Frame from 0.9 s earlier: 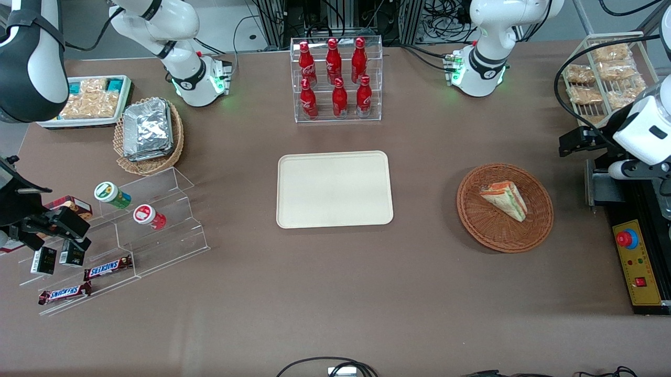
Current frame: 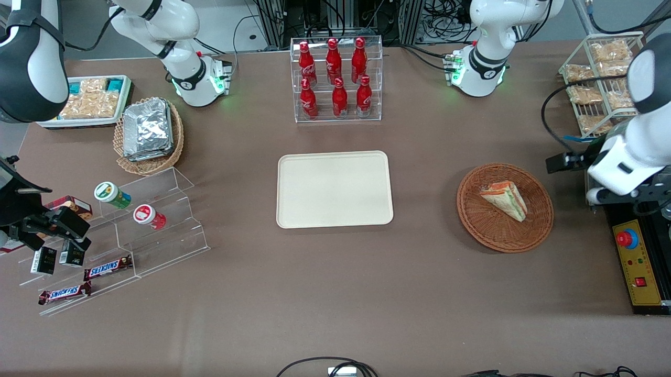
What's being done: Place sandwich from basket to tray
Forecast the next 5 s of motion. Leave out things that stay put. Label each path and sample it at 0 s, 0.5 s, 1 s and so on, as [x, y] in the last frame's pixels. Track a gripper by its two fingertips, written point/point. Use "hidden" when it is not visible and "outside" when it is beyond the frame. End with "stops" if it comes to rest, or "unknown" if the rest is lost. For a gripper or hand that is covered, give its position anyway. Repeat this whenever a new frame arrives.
wrapped triangular sandwich: [505, 199] [505, 199] [505, 199] [505, 199] [505, 199] [505, 199] [505, 199] [522, 202] [498, 207] [451, 201] [409, 192]
gripper: [551, 169]/[591, 166] [529, 184]/[563, 174] [513, 190]/[540, 176] [506, 195]/[530, 177] [501, 198]/[522, 180] [498, 204]/[517, 184] [501, 202]/[510, 192] [522, 201]/[526, 197] [503, 204]/[508, 200] [443, 192]/[449, 189] [394, 177]/[400, 176]

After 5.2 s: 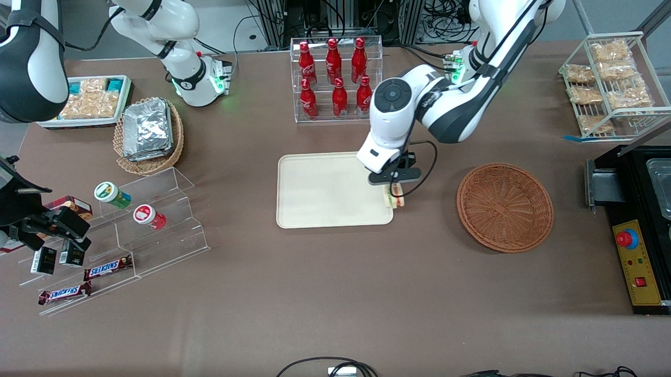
wrapped triangular sandwich: [394, 188] [369, 182] [366, 182] stops
gripper: [386, 176]/[393, 175] [366, 172]/[372, 172] [360, 173]/[365, 174] [361, 176]/[366, 176] [355, 175]/[369, 176] [344, 188]/[371, 187] [372, 213]/[402, 204] [422, 229]/[451, 213] [462, 223]/[494, 208] [519, 198]/[556, 187] [551, 164]/[593, 160]

